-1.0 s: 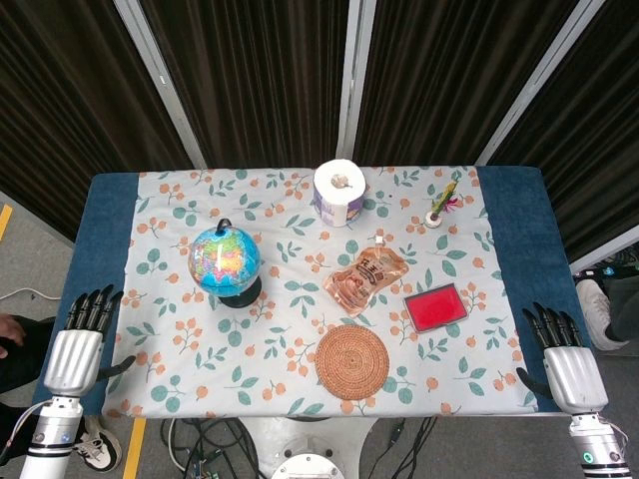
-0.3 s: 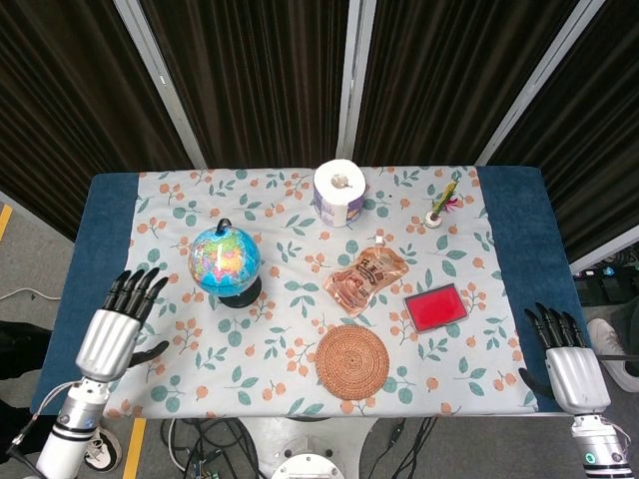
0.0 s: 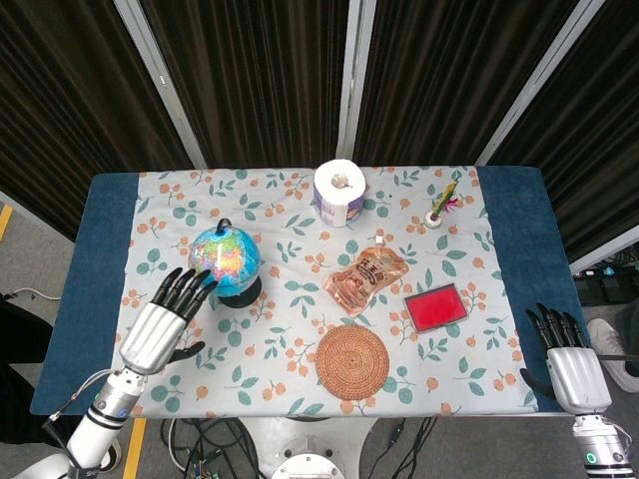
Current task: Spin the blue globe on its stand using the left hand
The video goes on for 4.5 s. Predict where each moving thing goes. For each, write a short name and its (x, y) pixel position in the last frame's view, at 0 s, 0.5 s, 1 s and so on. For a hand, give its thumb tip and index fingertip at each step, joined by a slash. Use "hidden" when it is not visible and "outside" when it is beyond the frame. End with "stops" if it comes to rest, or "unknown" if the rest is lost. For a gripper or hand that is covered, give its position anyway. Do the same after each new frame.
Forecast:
left robot hand: (204, 343)/(217, 282) (216, 341)/(233, 281) (194, 339)/(201, 275) (179, 331)/(178, 267) (208, 331)/(217, 269) (219, 334)/(233, 273) (186, 328)/(187, 263) (176, 324)/(174, 260) (219, 332)/(231, 271) (220, 332)/(232, 271)

